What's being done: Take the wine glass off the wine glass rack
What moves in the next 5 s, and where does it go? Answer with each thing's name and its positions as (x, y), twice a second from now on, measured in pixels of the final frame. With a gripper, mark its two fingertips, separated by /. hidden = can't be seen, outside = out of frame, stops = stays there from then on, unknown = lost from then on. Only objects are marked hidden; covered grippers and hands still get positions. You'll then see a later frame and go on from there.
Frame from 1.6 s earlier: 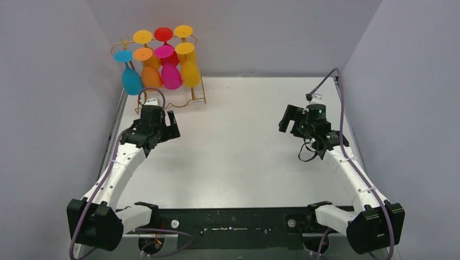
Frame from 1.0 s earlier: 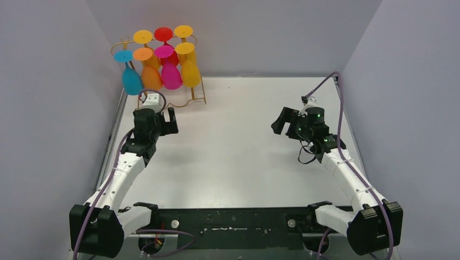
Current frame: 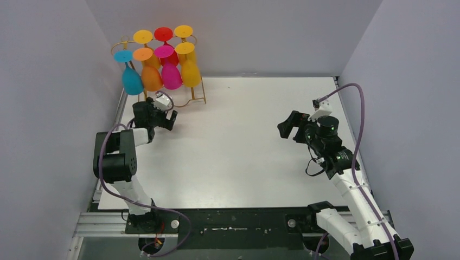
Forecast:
blue wine glass: (129, 73) (129, 73) (129, 73) (129, 73) (129, 73) (129, 73) (129, 73) (129, 73) (129, 71) (133, 73) (144, 81)
orange wine glass: (148, 70) (148, 70) (148, 70) (149, 70) (149, 70) (149, 70) (149, 70) (149, 70) (149, 69) (153, 71) (164, 76)
pink wine glass: (169, 68) (169, 68) (169, 68) (169, 68) (169, 68) (169, 68) (169, 68) (169, 68) (169, 67) (173, 67) (183, 69)
yellow wine glass: (188, 65) (188, 65) (188, 65) (188, 65) (188, 65) (188, 65) (188, 65) (188, 65) (188, 65) (192, 64) (201, 63)
yellow wine glass: (147, 51) (147, 51) (147, 51) (147, 51) (147, 51) (147, 51) (147, 51) (147, 51) (147, 51) (149, 52) (155, 58)
gold wire wine glass rack: (160, 74) (160, 74) (160, 74) (160, 74) (160, 74) (160, 74) (160, 74) (160, 74) (160, 73) (163, 74) (170, 77)
robot's left gripper: (159, 109)/(176, 118) (165, 100)/(180, 110) (169, 100)/(183, 110) (175, 103)/(185, 115) (184, 115)/(191, 127) (166, 122)/(179, 133) (125, 115)/(143, 115) (129, 106)/(146, 108) (137, 104)/(151, 110) (149, 102)/(160, 112) (158, 115)/(166, 123)
robot's right gripper: (279, 125)/(300, 128) (277, 130)/(297, 134) (276, 133)/(296, 136) (275, 135)/(295, 139) stops

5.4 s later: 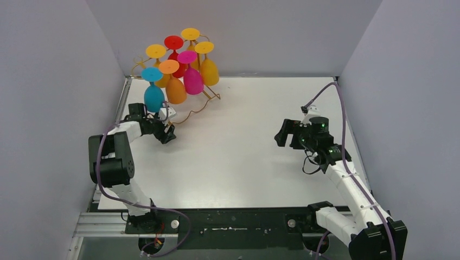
blue wine glass: (153, 90) (171, 98) (179, 101) stops
orange wine glass: (173, 82) (187, 87) (193, 89) stops
pink wine glass: (190, 73) (200, 74) (204, 75) stops
red wine glass: (177, 57) (181, 62) stops
yellow wine glass: (159, 66) (166, 73) (169, 77) stops
gold wire wine glass rack: (176, 81) (184, 87) (188, 90) stops
robot's left gripper: (169, 126)/(176, 136) (184, 137)/(189, 149) (183, 146)/(192, 161) (183, 145)/(195, 163) (168, 125)/(188, 134) (151, 96)/(174, 91) (152, 89)/(170, 82) (157, 88)/(168, 82) (163, 86)/(171, 82) (165, 84)/(172, 81) (168, 84)/(172, 82)
robot's right gripper: (276, 137)/(296, 138) (277, 137)/(297, 139) (275, 138)/(295, 140) (270, 137)/(289, 138) (267, 132)/(282, 137) (267, 130)/(280, 138) (262, 114)/(274, 123) (252, 109)/(264, 118) (253, 111)/(266, 120) (255, 112)/(268, 121) (259, 110)/(271, 119)

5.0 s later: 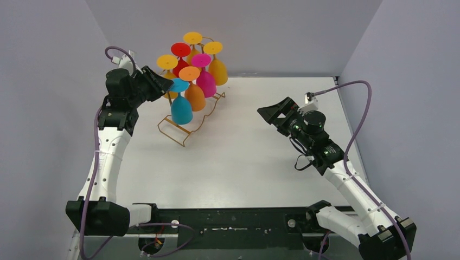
blue wine glass: (180, 101) (182, 102) (181, 101) (183, 102) (187, 105) (207, 124) (209, 136) (210, 139) (215, 145) (220, 141) (223, 140)
robot's left gripper: (168, 84)/(172, 81) (170, 85)/(172, 84) (171, 86)/(172, 85) (176, 88)/(177, 87) (181, 91)/(182, 91) (202, 114)/(202, 114) (204, 129)/(205, 130) (204, 134)/(204, 134) (205, 143)/(209, 147) (201, 148)/(207, 154) (204, 149)/(205, 156)
robot's right gripper: (259, 110)/(271, 119) (261, 109)/(274, 119) (262, 109)/(274, 120) (262, 109)/(274, 120) (259, 111)/(271, 120) (240, 123)/(247, 123) (216, 144)/(219, 143) (215, 141)/(216, 140) (219, 148)/(220, 147) (225, 144)/(226, 144) (228, 143)/(229, 143)

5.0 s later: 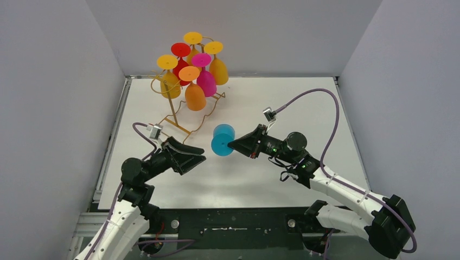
blue wine glass: (223, 140) (224, 140) (215, 145) (206, 147) (207, 146) (207, 146) (207, 148) (210, 149) (217, 149) (223, 148) (228, 149)
robot's left gripper: (204, 149)/(205, 156) (200, 149)/(202, 157) (206, 152)/(207, 155) (209, 157)/(209, 158) (209, 157)/(209, 157) (210, 160)/(210, 161) (208, 165)/(208, 166) (206, 173)/(205, 175) (216, 184)/(216, 185) (221, 177)/(221, 179) (222, 175)/(221, 176)
robot's right gripper: (228, 143)/(229, 142) (229, 143)/(229, 143) (219, 147)/(219, 147) (212, 150)/(213, 149) (211, 151)/(212, 150) (222, 147)/(231, 138) (250, 128)/(257, 129) (253, 130)/(257, 131) (248, 122)/(245, 125) (245, 123)/(243, 125) (243, 124)/(240, 127)

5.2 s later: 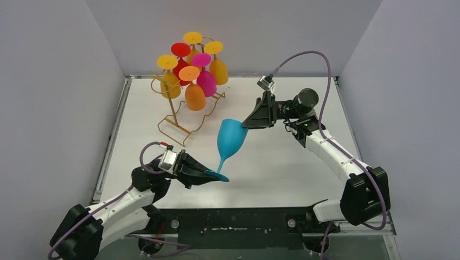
blue wine glass: (227, 150) (226, 155) (229, 162) (229, 161) (229, 160) (234, 152) (251, 139) (269, 128) (262, 121) (256, 117) (254, 116)
robot's left gripper: (220, 176)/(220, 178) (218, 182)/(217, 183) (217, 187)/(217, 188) (217, 188)/(217, 190) (219, 179)/(216, 191) (213, 157)/(216, 184) (182, 138)/(201, 149) (162, 142)/(186, 144) (143, 146)/(167, 141) stops
robot's right gripper: (242, 125)/(239, 127) (236, 128)/(233, 129) (239, 139)/(237, 139) (237, 144)/(237, 144) (236, 143)/(236, 143) (237, 137)/(237, 137) (252, 127)/(254, 127) (267, 116)/(269, 116) (257, 109)/(259, 109) (248, 106)/(250, 106) (244, 105)/(249, 105)

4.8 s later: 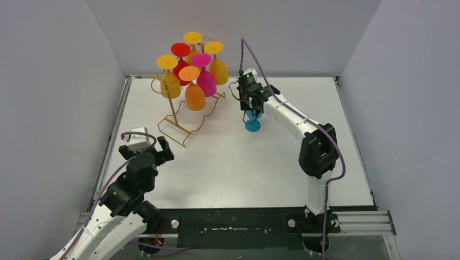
robot's right gripper: (245, 107)/(248, 106) (240, 102)/(250, 101) (225, 89)/(236, 91) (207, 77)/(214, 82) (196, 74)/(202, 80) (194, 74)/(198, 78) (195, 74)/(196, 76) (194, 74)/(195, 75) (196, 76)/(197, 77) (199, 74)/(199, 75) (203, 75)/(203, 76)

